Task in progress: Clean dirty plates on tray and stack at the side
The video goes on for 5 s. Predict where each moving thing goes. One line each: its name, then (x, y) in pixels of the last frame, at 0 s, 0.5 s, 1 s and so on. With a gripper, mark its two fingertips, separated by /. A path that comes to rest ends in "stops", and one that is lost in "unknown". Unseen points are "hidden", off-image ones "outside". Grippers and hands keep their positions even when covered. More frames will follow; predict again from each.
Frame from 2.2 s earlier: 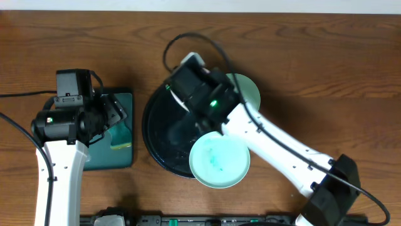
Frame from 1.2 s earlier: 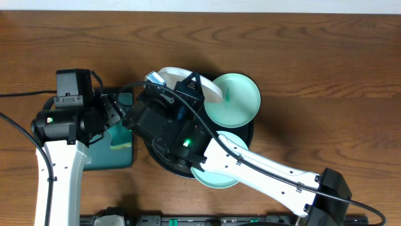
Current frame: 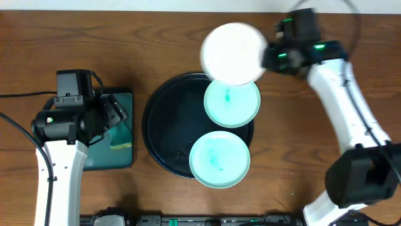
white plate: (234, 53) (333, 60) (329, 72) (324, 85) (322, 90) stops
mint green plate: (232, 100) (232, 100) (232, 100) (232, 100) (232, 100) (232, 100) (231, 99) (231, 97) (224, 97) (208, 101) (198, 105)
robot's left gripper: (94, 126)/(118, 111) (94, 126)/(118, 111) (94, 126)/(118, 110) (94, 125)/(118, 110) (94, 126)/(118, 111) (94, 126)/(118, 111) (94, 126)/(118, 111) (94, 126)/(118, 111) (94, 126)/(118, 111) (94, 126)/(119, 111) (91, 127)/(111, 116)
robot's right gripper: (256, 62)/(256, 62) (355, 81)/(355, 81) (343, 106)/(343, 106) (344, 99)/(352, 107) (310, 59)/(332, 65) (251, 85)/(266, 86) (251, 91)/(258, 91) (253, 96)/(259, 97) (254, 98)/(254, 98) (229, 100)/(229, 100) (223, 107)/(223, 107)

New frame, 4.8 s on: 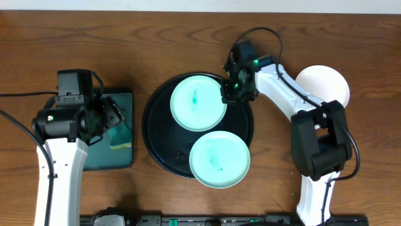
green and yellow sponge: (120, 135) (120, 135) (120, 135) (118, 136) (118, 136) (118, 136) (118, 136) (115, 123) (107, 108) (97, 97) (100, 107)
robot's left gripper: (92, 127)/(115, 114) (96, 128)/(112, 120) (111, 131)/(125, 125) (114, 134)/(122, 130) (108, 127)/(125, 119) (109, 133)/(121, 126) (114, 136)/(126, 130) (118, 130)/(119, 129) (99, 104)/(101, 103) (95, 102)/(97, 101) (96, 108)/(98, 107)
robot's right gripper: (224, 101)/(224, 101) (222, 107)/(222, 107) (222, 107)/(222, 107) (223, 108)/(223, 108) stops

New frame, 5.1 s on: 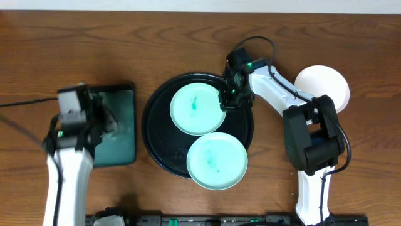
mint green plate: (198, 109) (198, 109) (193, 113) (177, 127) stops
green and yellow sponge: (103, 113) (113, 134) (143, 110) (168, 123) (179, 125) (190, 127) (186, 129) (175, 129) (170, 129) (183, 126) (161, 123)
robot's left gripper: (100, 119)/(102, 118) (107, 133)/(108, 131) (145, 109)/(147, 109) (166, 121)/(168, 121) (179, 124)/(181, 123) (198, 122)/(200, 122) (168, 129)/(170, 129) (145, 127)/(147, 127) (182, 127)/(183, 127) (196, 129)/(198, 129) (162, 117)/(164, 117)
robot's right gripper: (223, 110)/(223, 110) (223, 110)/(223, 110) (217, 112)/(217, 112) (202, 121)/(202, 121) (203, 121)/(203, 121) (204, 121)/(204, 121) (201, 123)/(201, 123) (199, 124)/(199, 124) (203, 123)/(203, 123) stops

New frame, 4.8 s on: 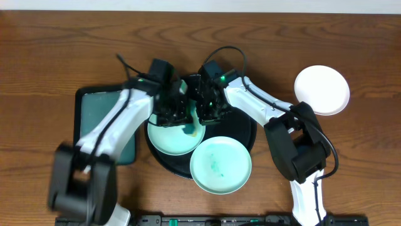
mint green plate: (176, 127) (176, 127) (176, 127) (176, 127) (187, 114) (191, 100) (203, 94) (221, 88) (226, 84) (223, 87) (223, 87)
green and yellow sponge: (189, 124) (129, 121) (122, 128) (117, 134) stops
robot's left gripper: (189, 121)/(190, 120) (125, 119)/(127, 118) (110, 129)/(112, 128) (106, 130)/(123, 120) (106, 125)/(130, 113) stops
robot's right gripper: (203, 123)/(203, 123) (203, 123)/(203, 123) (203, 123)/(203, 123) (203, 123)/(203, 123) (209, 120)/(209, 120) (221, 101)/(221, 101) (230, 89)/(230, 89) (248, 76)/(248, 76) (245, 69)/(245, 69) (229, 74)/(229, 74) (227, 75)/(227, 75)

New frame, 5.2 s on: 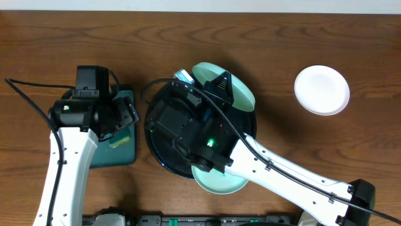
mint green plate: (224, 87) (220, 98) (227, 103) (276, 79) (307, 70) (311, 83) (314, 86) (315, 87) (317, 88) (324, 89) (325, 90)
robot's right gripper: (227, 75)/(227, 75) (227, 83)/(227, 83) (222, 92)/(222, 92) (290, 71)/(290, 71) (342, 90)/(342, 90) (336, 100)/(336, 100) (330, 91)/(330, 91) (275, 72)/(275, 72) (273, 84)/(273, 84) (291, 91)/(291, 91) (269, 83)/(269, 83)

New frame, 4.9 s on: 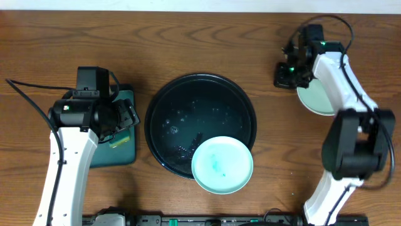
mint green plate: (222, 165) (222, 165) (222, 165) (222, 165) (219, 172) (214, 168) (213, 146) (211, 124) stops
green and yellow sponge: (118, 134) (118, 134) (118, 134) (118, 134) (118, 134) (118, 134) (118, 134) (118, 134) (118, 132) (118, 131) (107, 112)
robot's left gripper: (107, 129)/(132, 117) (107, 129)/(132, 117) (107, 128)/(132, 117) (107, 128)/(132, 117) (107, 128)/(133, 117) (107, 128)/(132, 117) (107, 128)/(132, 117) (103, 130)/(124, 120) (105, 133)/(118, 124) (115, 127)/(117, 126) (103, 113)/(105, 112)
robot's right gripper: (274, 83)/(274, 83) (243, 97)/(263, 99) (247, 144)/(262, 144) (253, 174)/(266, 174) (248, 175)/(248, 175) (243, 169)/(243, 169) (228, 133)/(228, 133) (237, 122)/(237, 122) (235, 123)/(235, 123) (236, 126)/(236, 126) (236, 127)/(236, 127)

